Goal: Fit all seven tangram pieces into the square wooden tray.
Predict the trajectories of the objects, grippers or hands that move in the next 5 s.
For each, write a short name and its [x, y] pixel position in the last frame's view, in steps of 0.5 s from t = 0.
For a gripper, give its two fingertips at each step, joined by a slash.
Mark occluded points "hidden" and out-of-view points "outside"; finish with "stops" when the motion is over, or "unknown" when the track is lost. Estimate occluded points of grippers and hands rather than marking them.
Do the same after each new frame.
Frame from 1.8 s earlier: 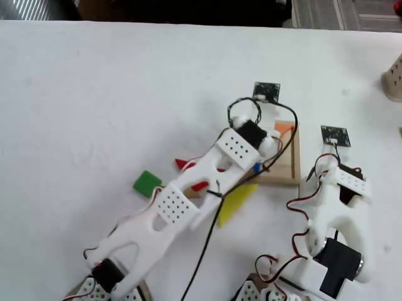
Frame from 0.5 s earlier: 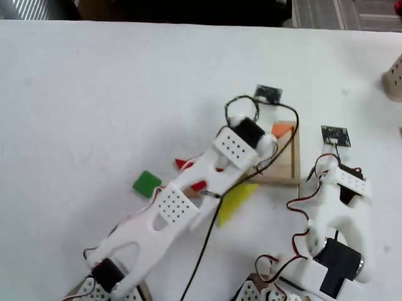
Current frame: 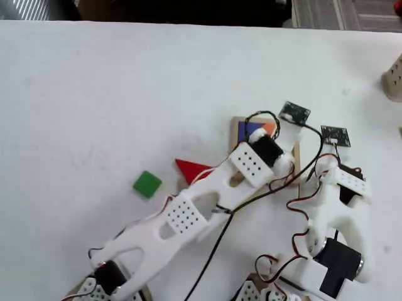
left gripper: [266, 164]/[276, 171] [277, 166]/[287, 173] [285, 161]/[295, 169] [242, 127]/[254, 134] [226, 151]/[237, 157] [227, 167]/[238, 172] [242, 171]/[253, 176] [241, 172]/[252, 177] [183, 173]/[195, 177] [116, 196]/[128, 199] [105, 204]/[117, 207]
right gripper: [318, 194]/[305, 191] [318, 194]/[305, 191] [318, 194]/[305, 191] [318, 194]/[305, 191] [318, 194]/[305, 191] [318, 194]/[305, 191] [318, 194]/[305, 191] [318, 194]/[305, 191] [318, 194]/[305, 191] [299, 181]/[286, 187] [289, 171]/[278, 183]

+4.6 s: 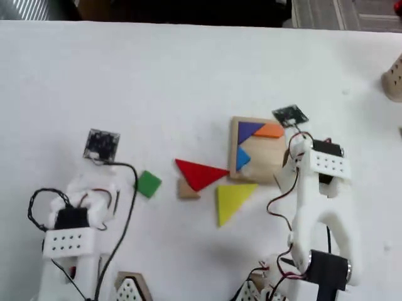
square wooden tray: [265, 150] [265, 150] [265, 150] [266, 163] [267, 171] stops
purple triangle: [247, 130] [247, 130] [247, 130] [252, 139] [256, 145] stops
orange parallelogram: [273, 130] hidden hidden [281, 152] hidden hidden hidden [281, 152] stops
small blue triangle: [242, 158] [242, 158] [242, 158] [242, 167] hidden hidden hidden [243, 172] stops
left gripper: [102, 202]/[114, 204] [106, 205]/[118, 208] [110, 208]/[121, 211] [111, 209]/[122, 213] [111, 209]/[122, 213] [106, 206]/[120, 208] [98, 199]/[117, 200] [90, 193]/[113, 192] [87, 190]/[112, 189] stops
right gripper: [295, 178]/[281, 186] [287, 169]/[278, 182] [279, 161]/[274, 178] [274, 175]/[269, 195] [261, 184]/[251, 200] [242, 183]/[227, 198] [221, 185]/[206, 201] [200, 186]/[184, 205] [191, 187]/[176, 210] stops

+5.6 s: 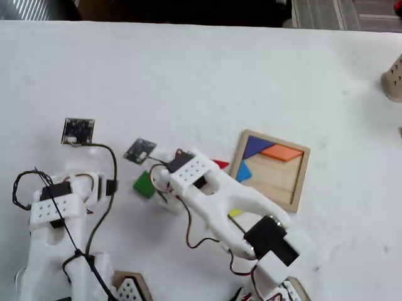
small brown triangle: hidden hidden hidden hidden [257, 177] [261, 174] [260, 174] hidden [258, 165] [262, 164] [270, 163]
right gripper: [189, 187]/[177, 209] [190, 186]/[178, 205] [190, 187]/[180, 205] [223, 179]/[212, 193] [259, 169]/[247, 183] [269, 165]/[258, 177] [269, 164]/[257, 177] [269, 165]/[255, 174] [272, 163]/[258, 170] [279, 163]/[265, 169] [287, 165]/[274, 169]

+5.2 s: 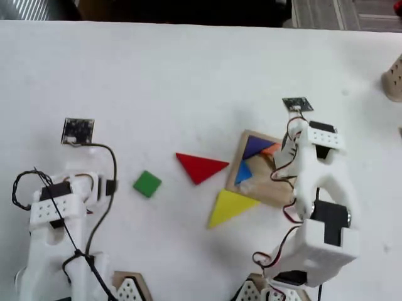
green square: [147, 184] [147, 184] [147, 184] hidden hidden hidden hidden hidden [254, 165] stops
left gripper: [87, 190]/[112, 189] [87, 190]/[112, 189] [87, 190]/[112, 189] [73, 189]/[99, 183] [55, 187]/[81, 176] [55, 187]/[81, 176] [55, 187]/[81, 176] [54, 187]/[81, 175] [54, 186]/[81, 174] [54, 186]/[80, 174] [81, 184]/[109, 177]
right gripper: [291, 166]/[277, 169] [287, 164]/[273, 167] [273, 160]/[258, 165] [220, 172]/[206, 182] [157, 188]/[143, 207] [153, 182]/[137, 203] [156, 176]/[142, 192] [195, 168]/[180, 181] [242, 160]/[225, 171] [262, 158]/[244, 169] [277, 169]/[258, 178]

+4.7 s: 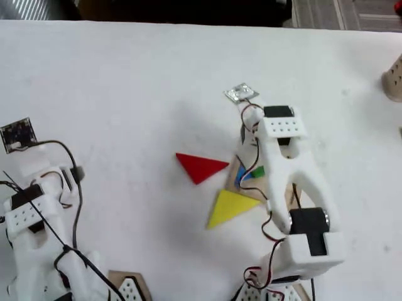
small brown triangle: hidden [272, 161] [272, 161] hidden hidden hidden [274, 161] [278, 164] stops
left gripper: [54, 186]/[80, 174] [98, 182]/[128, 178] [167, 184]/[195, 188] [216, 182]/[237, 190] [251, 177]/[263, 187] [256, 176]/[268, 185] [241, 173]/[254, 179] [245, 168]/[258, 174] [260, 192]/[271, 202] [261, 185]/[272, 194] [260, 172]/[271, 180]
right gripper: [263, 158]/[244, 168] [286, 176]/[267, 184] [307, 199]/[290, 200] [316, 208]/[301, 206] stops

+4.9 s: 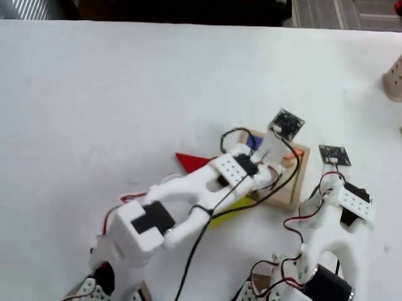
left gripper: [259, 171]/[270, 179] [263, 175]/[274, 184] [268, 179]/[279, 188] [269, 193]/[280, 203] [258, 190]/[269, 199] [203, 177]/[223, 179] [169, 169]/[199, 163] [183, 169]/[219, 156] [183, 167]/[225, 146] [187, 167]/[226, 154] [189, 167]/[221, 180]

